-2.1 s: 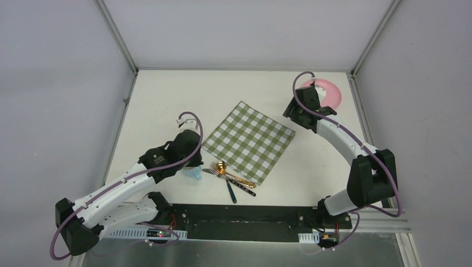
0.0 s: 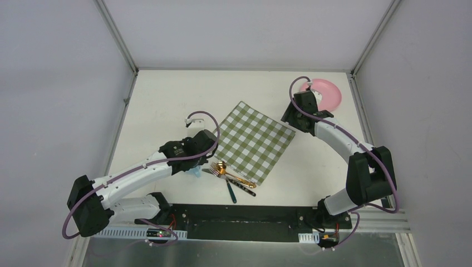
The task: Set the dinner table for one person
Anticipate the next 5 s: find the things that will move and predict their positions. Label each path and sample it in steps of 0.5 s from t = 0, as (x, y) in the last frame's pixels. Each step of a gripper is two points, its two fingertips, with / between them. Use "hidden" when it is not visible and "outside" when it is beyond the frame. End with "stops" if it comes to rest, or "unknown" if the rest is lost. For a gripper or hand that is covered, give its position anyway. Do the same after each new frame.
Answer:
gold spoon with green handle: (226, 181) (224, 180) (221, 178) (219, 176) (216, 174) (214, 173) (212, 171) (209, 169) (207, 167) (204, 166) (202, 164)
silver fork with dark handle: (233, 182) (230, 180) (228, 178) (225, 176) (223, 175) (220, 173) (218, 171) (215, 169) (212, 167) (210, 165) (207, 163)
robot's left gripper: (198, 155)/(198, 155) (190, 142)/(190, 142) (190, 126)/(190, 126) (183, 127)/(183, 127) (168, 129)/(168, 129) (159, 131)/(159, 131) (150, 134)/(166, 128) (169, 121)/(182, 117) (209, 125)/(209, 125) (208, 132)/(208, 132) (206, 133)/(206, 133)
robot's right gripper: (285, 119)/(296, 124) (285, 119)/(297, 124) (287, 117)/(298, 123) (288, 120)/(298, 124) (289, 119)/(297, 123) (289, 119)/(297, 123) (288, 119)/(297, 123) (280, 126)/(289, 129) (249, 141)/(259, 140) (240, 172)/(250, 168) (226, 189)/(236, 183)

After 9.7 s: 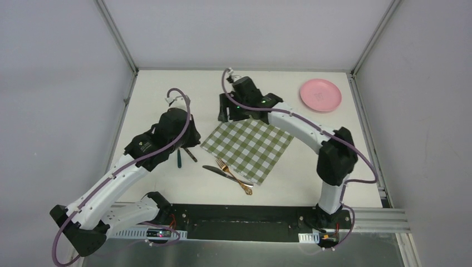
gold fork: (235, 177) (232, 177) (229, 176) (227, 176) (224, 175) (221, 175) (219, 175) (216, 174) (213, 174) (211, 173) (208, 173)
silver table knife: (227, 176) (225, 175) (223, 174) (221, 173) (219, 173) (217, 172) (214, 171) (212, 170) (210, 170) (208, 169) (206, 168)
robot's left gripper: (201, 134)/(201, 134) (228, 165)/(230, 166) (232, 171)/(238, 172) (234, 174)/(243, 176) (233, 177)/(241, 178) (232, 178)/(242, 179) (233, 179)/(242, 179) (232, 178)/(238, 178) (229, 178)/(233, 177) (212, 178)/(213, 178) (202, 170)/(203, 169)
robot's right gripper: (219, 118)/(232, 116) (245, 120)/(258, 120) (248, 125)/(261, 125) (250, 125)/(263, 125) (254, 125)/(267, 125) stops

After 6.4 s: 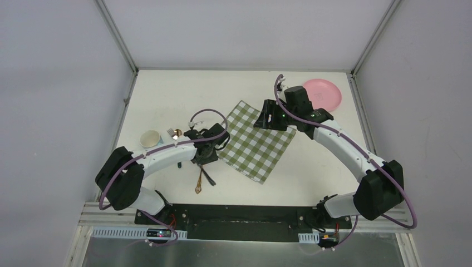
gold spoon with green handle: (178, 148) (177, 148) (175, 148) (173, 148) (171, 148) (170, 148) (168, 148) (166, 148) (164, 148) stops
gold fork: (201, 172) (197, 170) (194, 168) (191, 166) (188, 164) (185, 161) (181, 159) (178, 157) (175, 155) (172, 153) (171, 153)
silver fork with dark handle: (183, 145) (181, 145) (179, 145) (177, 145) (175, 144) (173, 144) (171, 144) (169, 144) (167, 143) stops
silver table knife: (200, 166) (197, 165) (194, 164) (191, 163) (188, 162) (185, 161) (183, 160) (180, 159) (177, 158) stops
robot's left gripper: (204, 160)/(208, 159) (202, 168)/(207, 167) (199, 166)/(203, 165) (189, 162)/(191, 161) (181, 160)/(183, 159) (176, 157)/(178, 156) (171, 155)/(173, 154) (166, 154)/(167, 153) (187, 143)/(189, 142) (199, 141)/(201, 140) (202, 142)/(204, 141)
robot's right gripper: (255, 125)/(266, 126) (255, 127)/(266, 128) (255, 128)/(266, 129) (255, 128)/(266, 129) (255, 128)/(266, 129) (255, 128)/(266, 129) (255, 128)/(266, 129) (255, 128)/(266, 129) (253, 130)/(263, 131) (258, 166)/(268, 167) (257, 169)/(268, 171)

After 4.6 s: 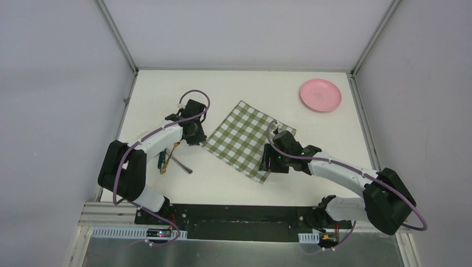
robot's left gripper: (200, 142)/(202, 141) (202, 142)/(204, 141) (202, 142)/(204, 141) (202, 140)/(204, 139) (202, 139)/(204, 139) (202, 140)/(204, 140) (202, 140)/(204, 139) (201, 140)/(204, 139) (206, 133)/(208, 132) (208, 134)/(210, 134) (216, 140)/(218, 139)
robot's right gripper: (260, 168)/(271, 170) (256, 172)/(268, 173) (262, 178)/(273, 180) (257, 182)/(268, 184) (258, 181)/(264, 182) (263, 177)/(264, 177) (272, 167)/(272, 167) (273, 165)/(280, 166) (271, 165)/(278, 166) (271, 164)/(278, 164) (271, 161)/(278, 162)

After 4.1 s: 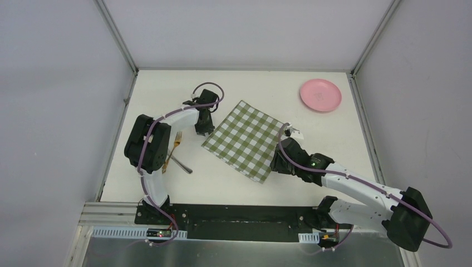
green checkered placemat: (249, 142) (249, 142) (257, 142) (259, 142) (261, 142) stops
robot's left gripper: (206, 133)/(208, 132) (209, 135)/(211, 135) (217, 140)/(219, 140) (219, 141)/(220, 141) (221, 144)/(223, 143) (222, 144)/(223, 144) (222, 144)/(224, 144) (222, 145)/(224, 144) (222, 145)/(224, 144) (224, 145)/(225, 145) (227, 147)/(229, 147)
robot's right gripper: (271, 164)/(278, 165) (271, 163)/(277, 164) (273, 160)/(280, 161) (288, 169)/(293, 172) (290, 178)/(295, 183) (288, 178)/(294, 183) (287, 176)/(292, 181) (286, 175)/(291, 180) (287, 175)/(291, 179) (289, 176)/(289, 176) (289, 168)/(289, 168)

